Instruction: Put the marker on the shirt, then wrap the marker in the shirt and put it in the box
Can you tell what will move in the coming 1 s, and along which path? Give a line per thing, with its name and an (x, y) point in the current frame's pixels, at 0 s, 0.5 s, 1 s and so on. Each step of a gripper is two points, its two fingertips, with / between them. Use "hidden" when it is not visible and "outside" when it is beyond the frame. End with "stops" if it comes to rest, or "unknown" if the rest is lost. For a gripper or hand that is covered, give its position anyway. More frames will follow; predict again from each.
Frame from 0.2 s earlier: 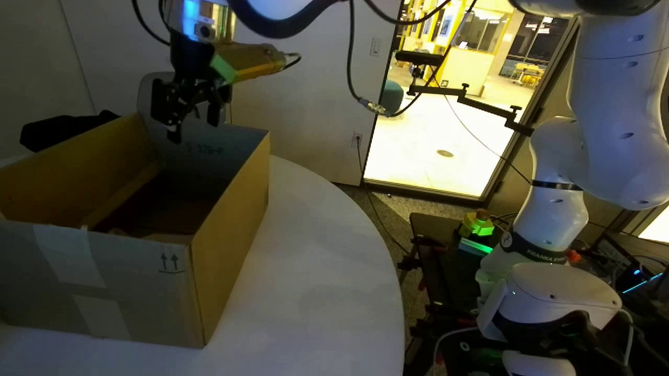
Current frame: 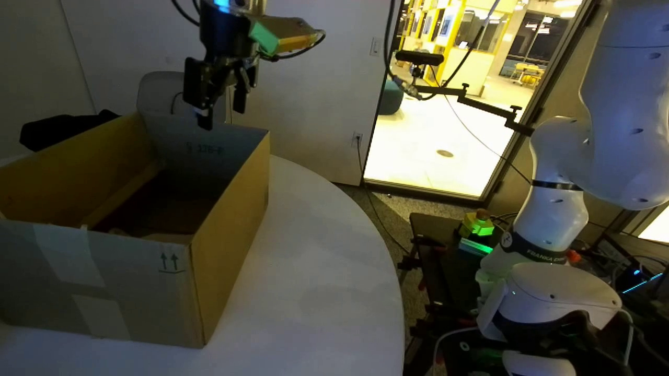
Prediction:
gripper: (237, 111)/(206, 126) (315, 100)/(299, 115) (395, 124)/(395, 144)

